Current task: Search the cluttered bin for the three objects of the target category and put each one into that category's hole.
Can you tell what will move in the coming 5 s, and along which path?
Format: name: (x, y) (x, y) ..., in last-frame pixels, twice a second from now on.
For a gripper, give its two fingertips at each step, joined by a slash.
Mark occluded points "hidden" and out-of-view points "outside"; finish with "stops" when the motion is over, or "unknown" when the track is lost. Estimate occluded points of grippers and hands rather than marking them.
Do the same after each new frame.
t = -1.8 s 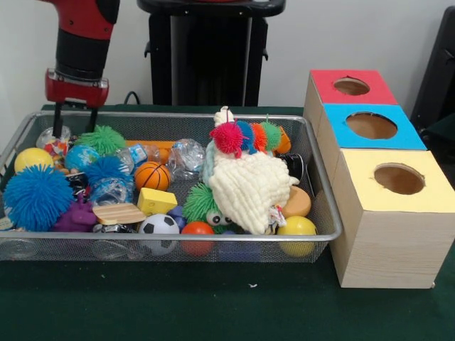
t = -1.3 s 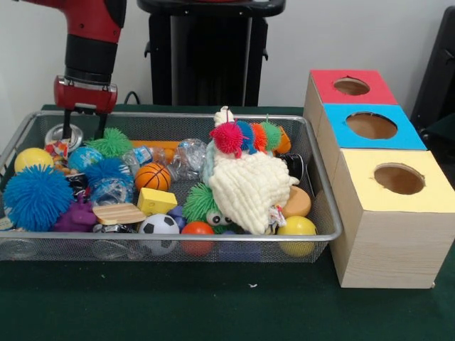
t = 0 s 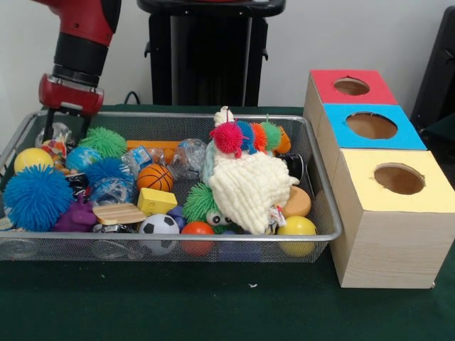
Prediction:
multicolored crumpled wrapper: (55, 151) (55, 154) (56, 155) (57, 159) (58, 163) (58, 164) (59, 166) (62, 166) (88, 162) (121, 157) (140, 152)
green spiky ball: (102, 143) (102, 142) (102, 142) (101, 141) (100, 141) (100, 141) (102, 141) (103, 141) (107, 142) (115, 142) (120, 141)
globe ball: (83, 162) (84, 162) (84, 161) (83, 161) (82, 161) (82, 161) (83, 161) (88, 160) (107, 151) (138, 141) (170, 139)
small blue spiky ball: (109, 175) (109, 175) (108, 174) (108, 174) (107, 174) (107, 174) (108, 174) (112, 174) (123, 172) (138, 172) (149, 172)
toy basketball: (154, 180) (154, 180) (154, 179) (154, 179) (153, 180) (153, 180) (154, 180) (157, 181) (168, 186) (181, 188) (186, 187)
crushed silver and gold can: (55, 139) (56, 141) (56, 141) (56, 142) (53, 144) (55, 143) (63, 141) (66, 141) (71, 144) (75, 147) (75, 146)
yellow ball: (34, 165) (34, 165) (34, 164) (34, 163) (33, 163) (33, 164) (32, 164) (33, 164) (41, 164) (46, 163) (45, 162)
gripper: (69, 149)/(47, 145) (54, 147)/(30, 140) (47, 141)/(23, 134) (47, 157)/(23, 153) (60, 170)/(37, 168) (60, 170)/(37, 168) (53, 171)/(53, 171) (60, 171)/(60, 171) (86, 170)/(86, 170) (120, 165)/(120, 165) (138, 156)/(138, 156)

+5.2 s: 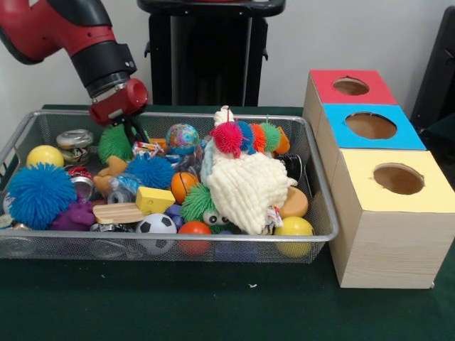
multicolored crumpled wrapper: (146, 150) (151, 147) (159, 146) (158, 147) (152, 144) (146, 140) stops
gripper: (144, 154)/(144, 154) (154, 152)/(153, 152) (175, 149)/(154, 157) (173, 148)/(150, 155) (144, 137)/(119, 142) (102, 116)/(75, 119) (102, 116)/(75, 119) (123, 126)/(98, 130) (133, 131)/(109, 134) (130, 132)/(106, 135) (127, 132)/(103, 135)

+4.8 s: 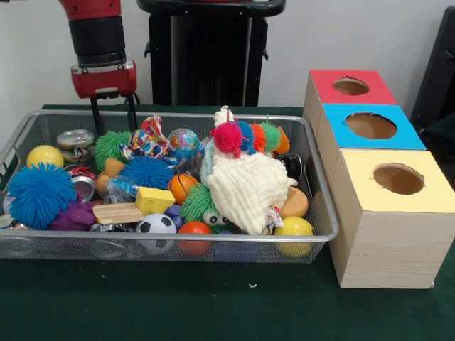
gripper: (128, 132)/(104, 135) (125, 131)/(101, 135) (122, 134)/(98, 136) (122, 138)/(98, 141) (112, 142)/(87, 144) (104, 148)/(79, 149) (108, 152)/(84, 154) (99, 151)/(76, 152) (98, 152)/(74, 152) (95, 153)/(71, 154) (89, 153)/(65, 153)

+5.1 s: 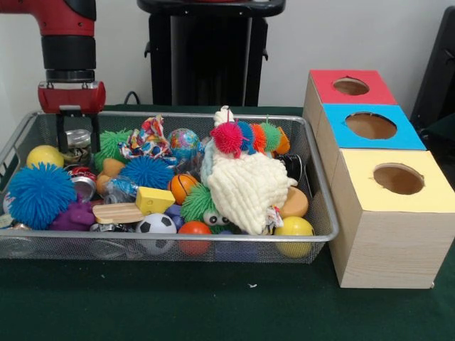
multicolored crumpled wrapper: (146, 140) (149, 140) (164, 141) (168, 141) (167, 141) (164, 140) (158, 139) (144, 141) (125, 144) stops
green spiky ball: (114, 147) (114, 148) (116, 148) (119, 147) (119, 145) (118, 146) (117, 148) (106, 150) (92, 153) stops
gripper: (89, 153)/(65, 153) (108, 158)/(84, 160) (134, 166)/(111, 168) (137, 164)/(115, 166) (136, 161)/(112, 163) (135, 158)/(113, 159) (117, 156)/(117, 156) (104, 152)/(104, 152) (88, 149)/(62, 148) (90, 150)/(64, 150) (81, 151)/(54, 150)

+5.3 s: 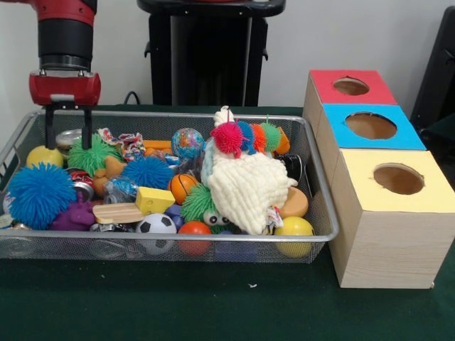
gripper: (80, 149)/(53, 149) (77, 142)/(50, 141) (110, 149)/(83, 149) (157, 177)/(130, 179) (155, 188)/(128, 189) (125, 180)/(99, 180) (119, 163)/(94, 163) (119, 162)/(95, 162) (120, 162)/(95, 162) (123, 167)/(98, 166) (130, 177)/(106, 178)

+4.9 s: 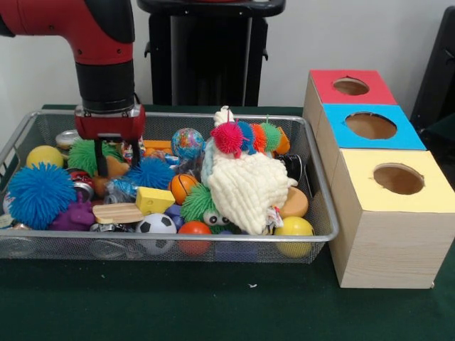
gripper: (130, 177)/(105, 177) (135, 178)/(110, 179) (140, 176)/(116, 177) (139, 177)/(114, 177) (125, 185)/(100, 185) (125, 185)/(99, 186) (122, 175)/(97, 175) (118, 172)/(93, 172) (109, 176)/(84, 175) (110, 178)/(84, 177) (113, 178)/(88, 178)

